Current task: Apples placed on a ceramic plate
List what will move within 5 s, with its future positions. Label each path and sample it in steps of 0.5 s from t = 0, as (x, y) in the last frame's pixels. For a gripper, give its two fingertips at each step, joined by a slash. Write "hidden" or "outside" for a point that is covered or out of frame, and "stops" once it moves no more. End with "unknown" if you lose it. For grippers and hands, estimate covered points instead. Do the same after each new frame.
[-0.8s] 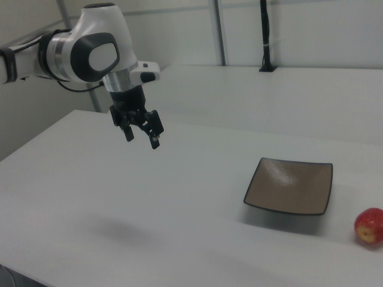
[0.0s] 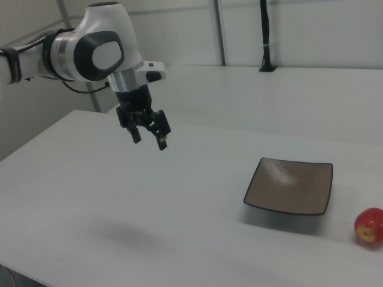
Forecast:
red apple: (372, 226) (372, 226) (372, 226) (372, 226) (372, 226) (372, 226) (374, 218) (378, 199) (377, 182) (345, 182) (313, 182)
gripper: (164, 149)/(141, 143) (228, 155)/(203, 149) (300, 168)/(272, 160) (360, 197)/(329, 184) outside/(354, 205) outside/(361, 213) outside/(363, 221) outside/(368, 220) outside/(366, 171) (324, 163)/(307, 155) (318, 165)/(294, 155)

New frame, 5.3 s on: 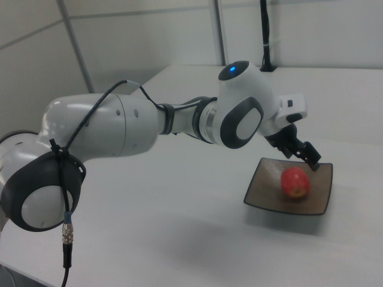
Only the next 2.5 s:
red apple: (295, 182) (292, 182) (289, 182) (287, 184) (284, 185) (284, 185)
gripper: (316, 168)/(292, 157) (278, 152)/(255, 143) (205, 137)/(183, 132) (157, 133)/(134, 125) (149, 138)/(125, 131) (149, 138)/(124, 132)

